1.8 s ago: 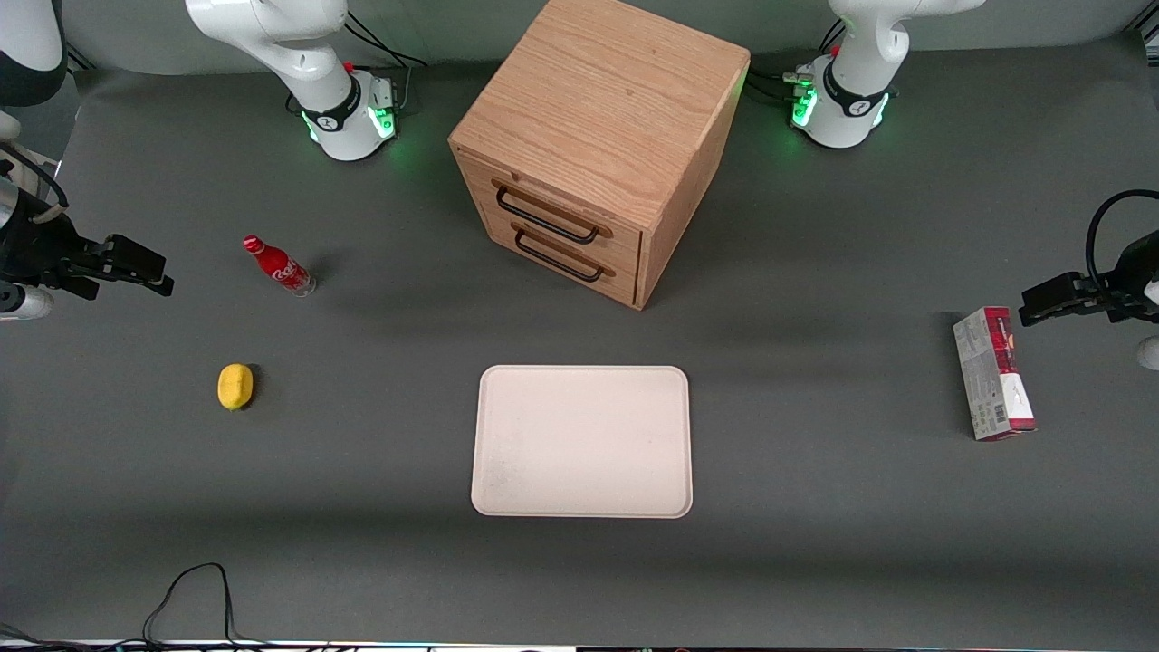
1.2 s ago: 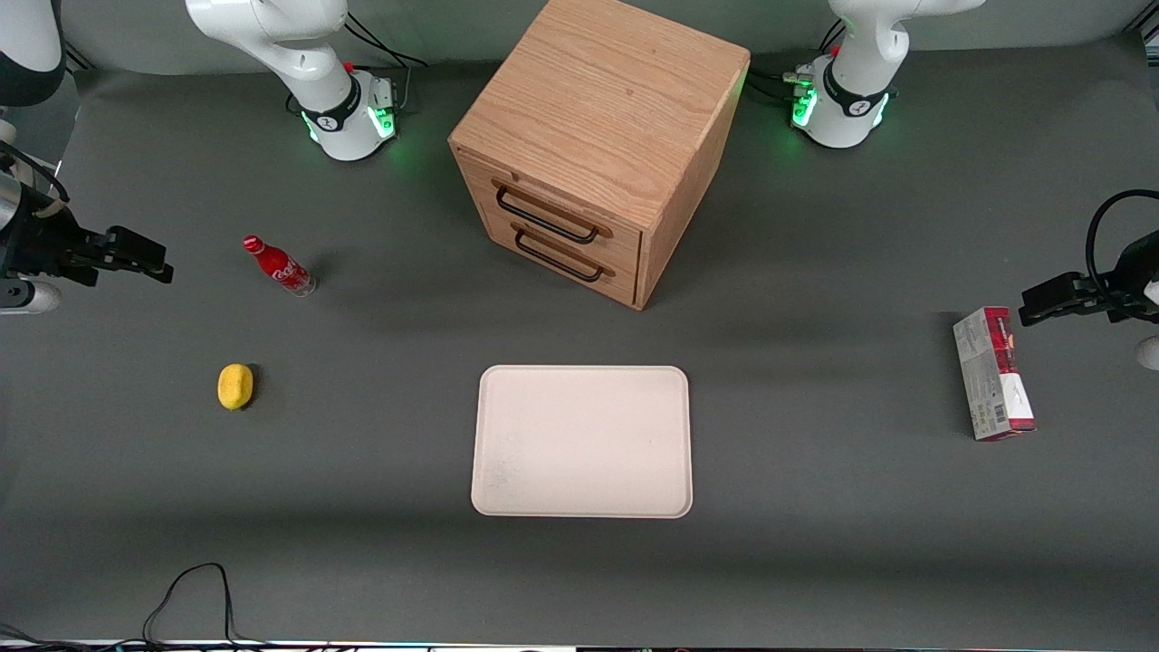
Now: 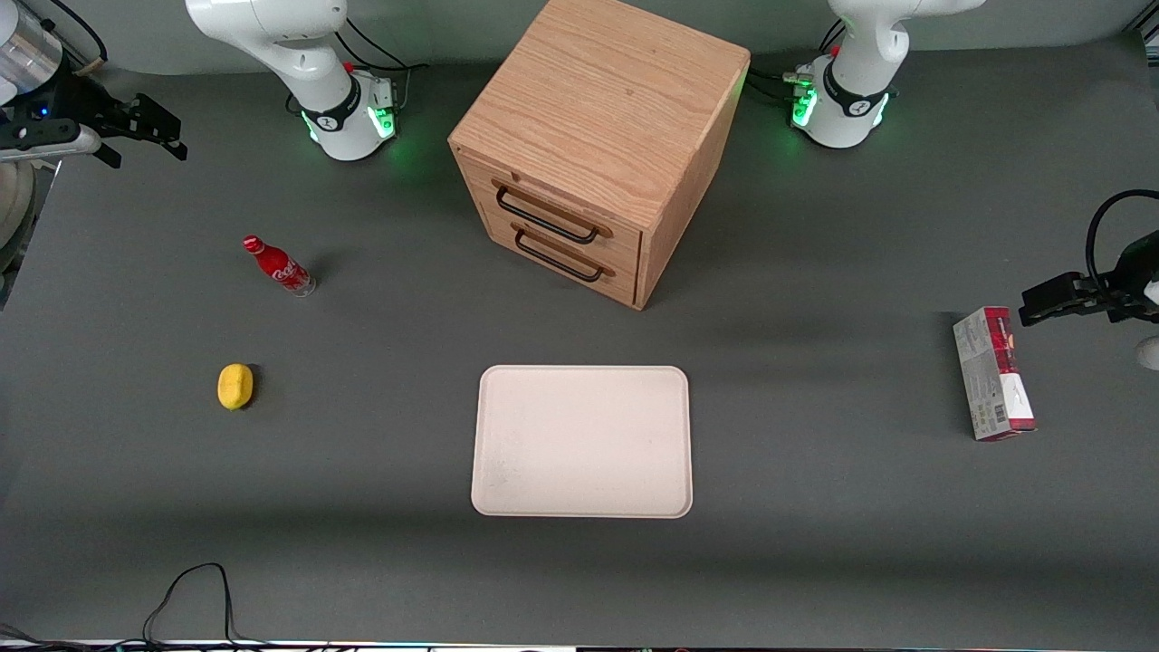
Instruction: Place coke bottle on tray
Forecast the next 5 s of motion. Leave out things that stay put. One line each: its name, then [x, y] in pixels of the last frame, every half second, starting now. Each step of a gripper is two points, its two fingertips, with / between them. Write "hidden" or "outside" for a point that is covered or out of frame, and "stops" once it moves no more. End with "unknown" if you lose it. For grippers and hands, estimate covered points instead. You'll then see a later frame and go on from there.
red coke bottle: [281, 266] [281, 266] [281, 266] [281, 266] [281, 266] [281, 266] [281, 266] [250, 258] [218, 249] [140, 214] [209, 263]
left gripper: [185, 154]/[179, 136] [218, 195]/[214, 176] [250, 226]/[248, 209] [268, 238]/[265, 221] [273, 246]/[274, 229] [275, 250]/[279, 235] [258, 257]/[272, 242] [222, 248]/[235, 232] [186, 238]/[197, 222] [91, 198]/[107, 180] [167, 249]/[184, 231]

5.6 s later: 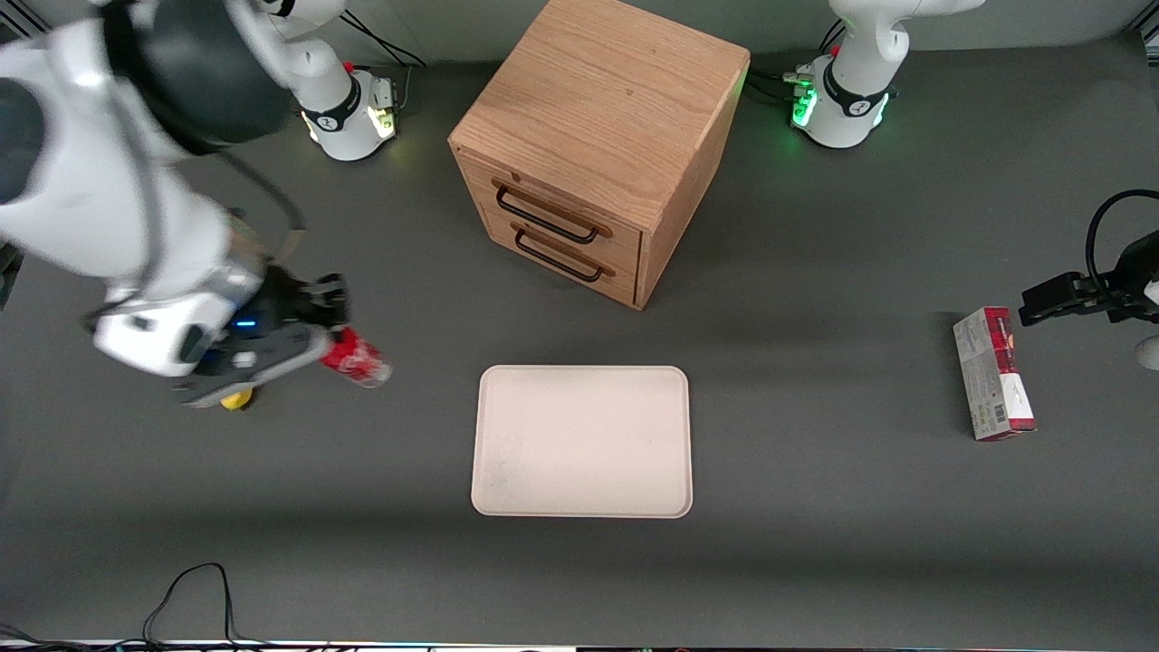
red coke bottle: [350, 355] [430, 364] [458, 396] [478, 433] [490, 454] stops
left gripper: [326, 346]/[341, 328] [413, 355]/[427, 340] [446, 393]/[459, 378] [471, 437]/[482, 421] [484, 460]/[494, 444] [484, 464]/[505, 435] [462, 401]/[481, 371] [347, 314]/[350, 287] [259, 285]/[255, 261] [207, 286]/[202, 264] [167, 286]/[161, 267]

